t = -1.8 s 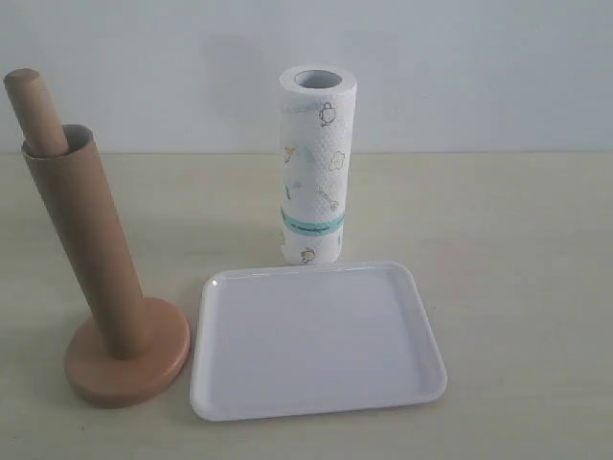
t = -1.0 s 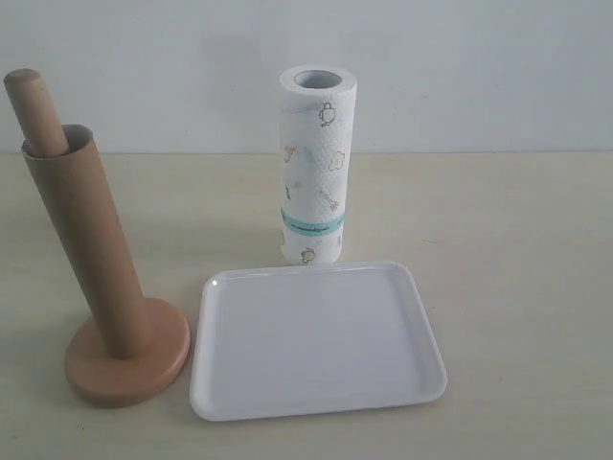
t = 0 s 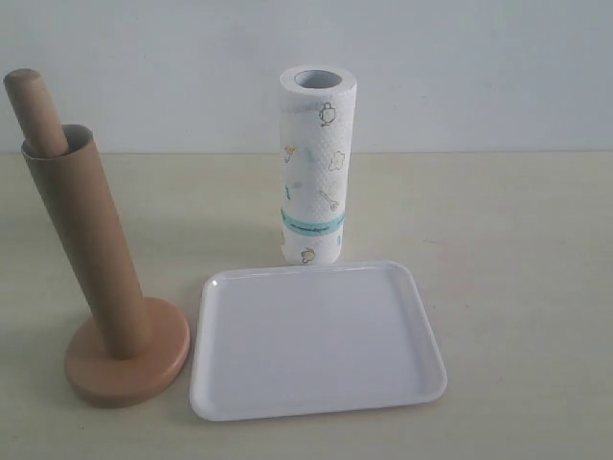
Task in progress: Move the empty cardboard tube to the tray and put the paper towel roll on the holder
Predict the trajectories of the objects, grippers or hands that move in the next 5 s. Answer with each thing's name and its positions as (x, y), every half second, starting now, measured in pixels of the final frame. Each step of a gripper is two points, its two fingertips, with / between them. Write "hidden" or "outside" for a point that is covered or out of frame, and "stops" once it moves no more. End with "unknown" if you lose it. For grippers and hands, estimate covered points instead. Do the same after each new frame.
brown cardboard tube: (91, 240) (91, 240) (91, 240) (91, 240) (91, 240) (91, 240) (91, 240) (91, 240) (91, 240) (92, 246) (60, 169)
robot's left gripper: outside outside outside/(3, 216) outside/(71, 252) (20, 217)/(103, 252) (42, 192)/(122, 228) (47, 200)/(125, 218) (82, 174)/(154, 206) (90, 177)/(146, 203) (98, 180)/(135, 197) (61, 100)/(102, 112)

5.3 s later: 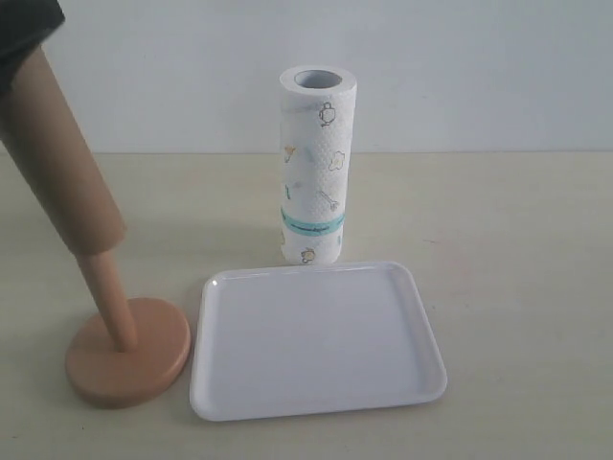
brown cardboard tube: (40, 123) (28, 68) (17, 13) (86, 50) (174, 110) (263, 171) (287, 227) (272, 272) (298, 311) (298, 318) (311, 302)
robot's left gripper: outside outside outside outside (358, 154)/(406, 179) (340, 102)/(372, 160) (358, 177)/(380, 232) (344, 250)/(355, 300) (364, 294)/(373, 342) (364, 298)/(375, 353) (361, 257)/(373, 307)

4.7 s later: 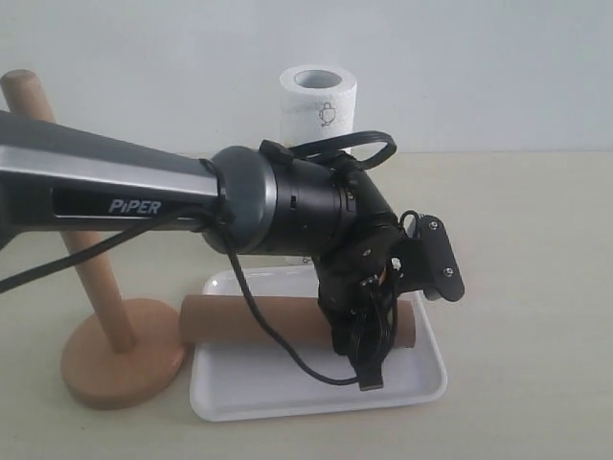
brown cardboard tube: (297, 321) (320, 289) (317, 322) (322, 325) stops
robot's left gripper: (356, 301)/(365, 351) (369, 255)/(383, 305) (360, 286)/(374, 342) (380, 234)/(393, 279) (458, 153)/(460, 158) outside outside outside outside outside outside

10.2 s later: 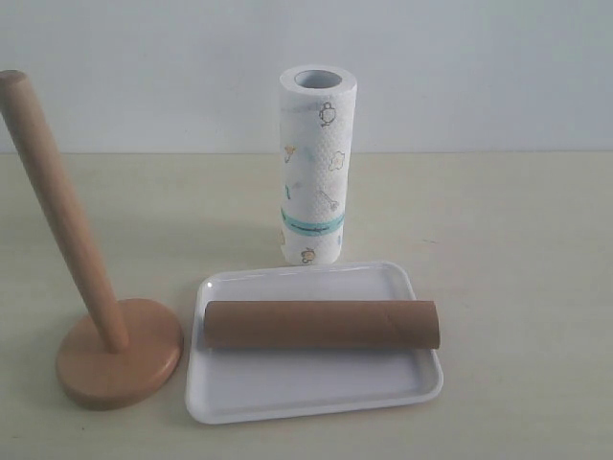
white printed paper towel roll: (315, 165) (315, 165) (315, 165) (315, 165) (315, 165) (315, 165) (307, 163) (312, 161) (301, 138) (285, 78) (164, 20)
robot's right gripper: outside outside (566, 177)/(568, 177) (381, 207)/(419, 182) (332, 170)/(403, 123) (313, 163)/(377, 131) (265, 147)/(325, 116) (271, 156)/(315, 136) (263, 154)/(306, 129) (253, 43)/outside outside

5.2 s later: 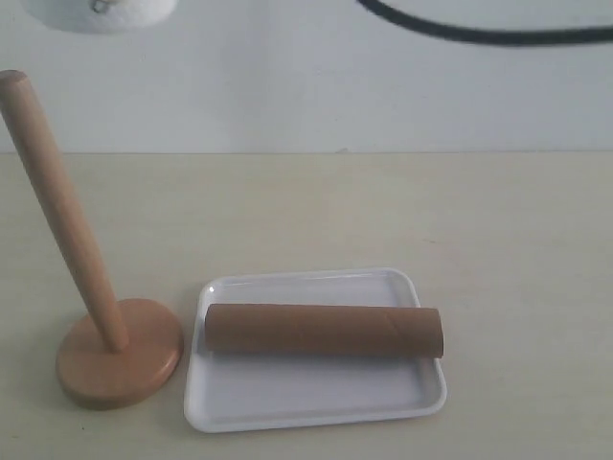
white printed paper towel roll: (86, 2) (14, 5) (13, 31) (19, 68) (41, 130) (59, 181) (75, 229) (77, 236) (79, 246) stops
robot's right gripper: outside outside outside outside outside/(55, 51) outside/(81, 133) (19, 228)/(91, 186) (21, 233)/(96, 192) (17, 225)/(118, 164) (104, 174)/(215, 120) (255, 120)/(360, 69)

